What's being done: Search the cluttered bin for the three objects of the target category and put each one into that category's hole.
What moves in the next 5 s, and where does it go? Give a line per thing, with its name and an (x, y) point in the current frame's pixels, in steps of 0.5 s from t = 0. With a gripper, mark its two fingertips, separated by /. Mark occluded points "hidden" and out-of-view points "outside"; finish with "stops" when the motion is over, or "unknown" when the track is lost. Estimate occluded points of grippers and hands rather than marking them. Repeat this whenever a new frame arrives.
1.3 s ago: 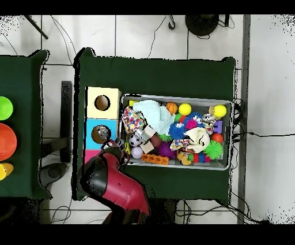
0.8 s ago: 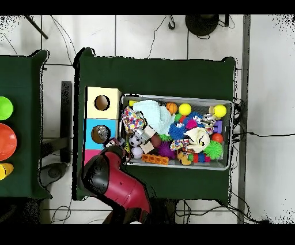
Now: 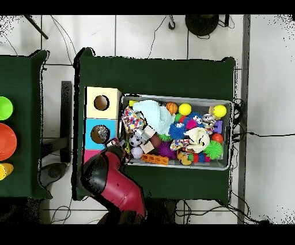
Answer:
gripper: (126, 139)/(128, 142) (122, 150)/(124, 153) (127, 153)/(130, 156) (130, 140)/(132, 143) (131, 131)/(133, 134) (128, 129)/(130, 131) (114, 127)/(116, 129) (107, 126)/(109, 128) (112, 122)/(114, 123) stops

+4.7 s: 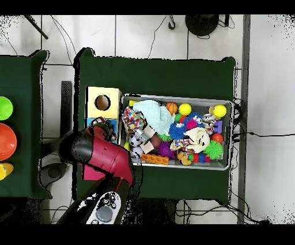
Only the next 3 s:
gripper: (112, 122)/(113, 123) (109, 117)/(115, 124) (109, 117)/(116, 124) (112, 116)/(118, 123) (128, 113)/(133, 121) (137, 113)/(143, 120) (142, 114)/(148, 121)

